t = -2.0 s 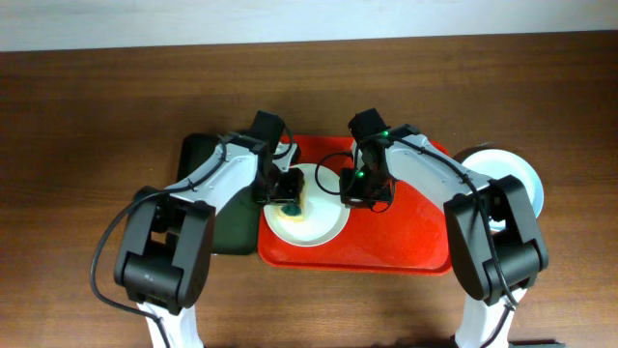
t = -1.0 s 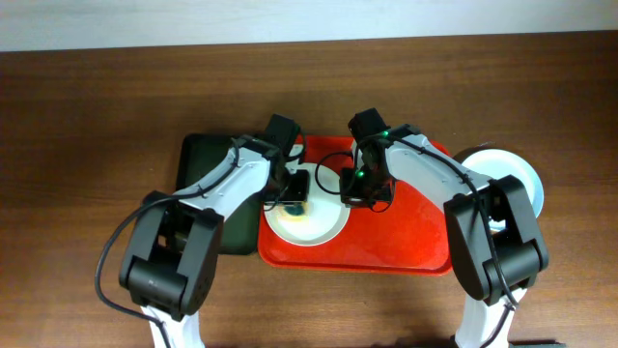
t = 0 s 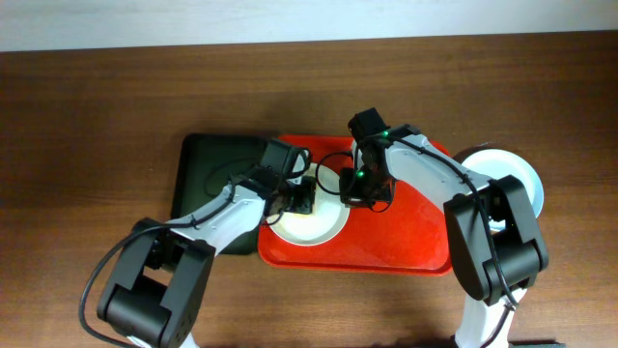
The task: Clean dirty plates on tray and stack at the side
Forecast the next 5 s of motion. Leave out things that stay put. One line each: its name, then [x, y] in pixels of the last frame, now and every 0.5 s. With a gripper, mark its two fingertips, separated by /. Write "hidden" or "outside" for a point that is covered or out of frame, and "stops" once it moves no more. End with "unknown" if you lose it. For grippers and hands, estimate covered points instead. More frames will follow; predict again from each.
white plate: [307, 204] [307, 204] [307, 204] [307, 204] [307, 204] [307, 204] [308, 184] [277, 156] [243, 135] [232, 118] [237, 100]
green and yellow sponge: [300, 201] [291, 207] [293, 204] [295, 201] [247, 203] [224, 212] [215, 216] stops
robot's left gripper: [309, 197]/[309, 197] [291, 203]/[291, 203] [305, 182]/[305, 182] [318, 203]/[318, 203] [241, 191]/[241, 191] [205, 219]/[233, 216] [175, 169]/[227, 160] stops
robot's right gripper: [347, 205]/[347, 206] [347, 205]/[347, 205] [347, 205]/[347, 205] [348, 205]/[348, 205] [340, 205]/[353, 206] [339, 204]/[353, 206] [350, 208]/[350, 208] [328, 150]/[328, 150] [285, 133]/[286, 133] [270, 101]/[270, 101] [267, 94]/[267, 94]

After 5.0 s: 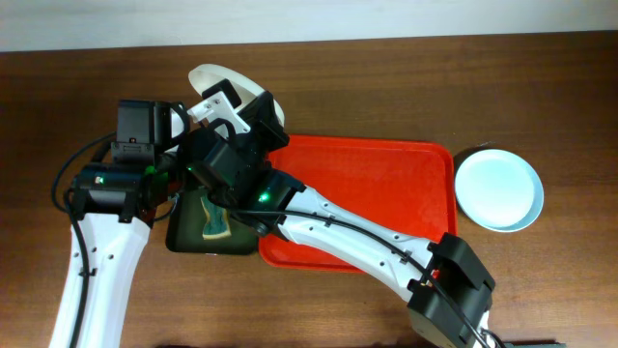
white plate: [237, 100] [236, 99] [262, 107] [370, 121] [486, 176] [498, 188] stops
robot's left gripper: [172, 168]/[224, 158] [172, 169]/[224, 159] [173, 168]/[224, 159] [173, 168]/[225, 159] [173, 168]/[225, 158] [174, 168]/[225, 158] [173, 156]/[225, 146] [105, 189]/[150, 160] stops
robot's right gripper: [267, 94]/[267, 94] [267, 96]/[267, 96] [273, 135]/[273, 135] [419, 126]/[419, 126] [545, 201]/[545, 202] [504, 200]/[532, 224] [322, 220]/[338, 208] [270, 270]/[276, 253] [277, 274]/[281, 261] [280, 276]/[283, 268] [247, 236]/[248, 235]

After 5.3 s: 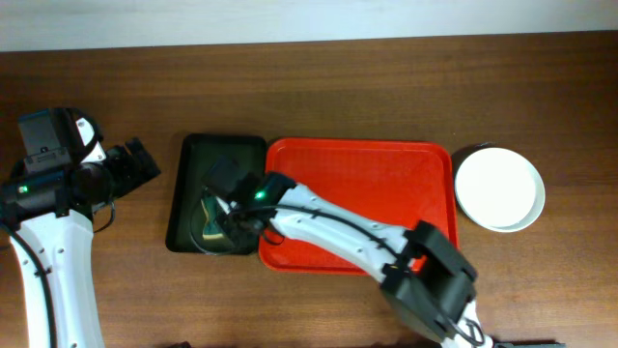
robot's right gripper: [235, 227]/[235, 227] [236, 251]/[236, 251] [245, 248]/[245, 248] [241, 257]/[241, 257] [252, 256]/[252, 256] [291, 206]/[305, 201] [465, 197]/[465, 197] [454, 283]/[454, 283] [444, 290]/[444, 290] [444, 280]/[444, 280] [445, 283]/[445, 284]

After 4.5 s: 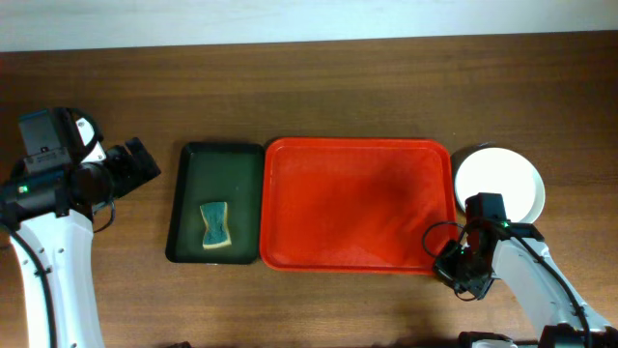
robot's right gripper: [444, 280]/[444, 280] [445, 283]/[445, 284] [339, 224]/[339, 224] [268, 193]/[268, 193] [241, 220]/[242, 220] [255, 236]/[256, 236] [259, 212]/[264, 211] [323, 157]/[367, 161] [326, 151]/[370, 156] [365, 114]/[421, 120] [527, 224]/[586, 225]

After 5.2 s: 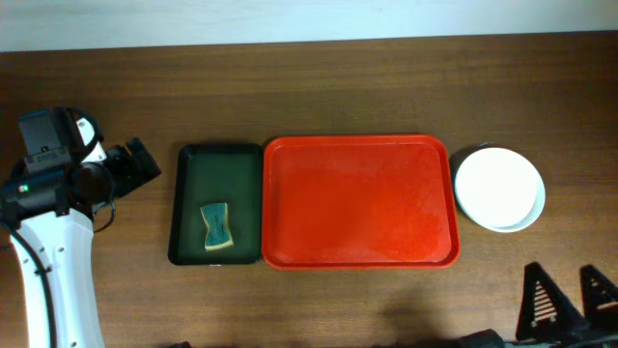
robot's left gripper: [106, 189]/[151, 160] [105, 189]/[151, 160] [105, 189]/[151, 160] [105, 189]/[151, 160] [105, 189]/[150, 160] [75, 244]/[142, 224] [104, 326]/[168, 314] [92, 217]/[162, 226] [158, 221]/[206, 215] [158, 221]/[210, 220] [158, 221]/[210, 220]
robot's right gripper: [530, 258]/[583, 261] [498, 194]/[540, 194] [439, 206]/[490, 204] [432, 212]/[484, 207] stops

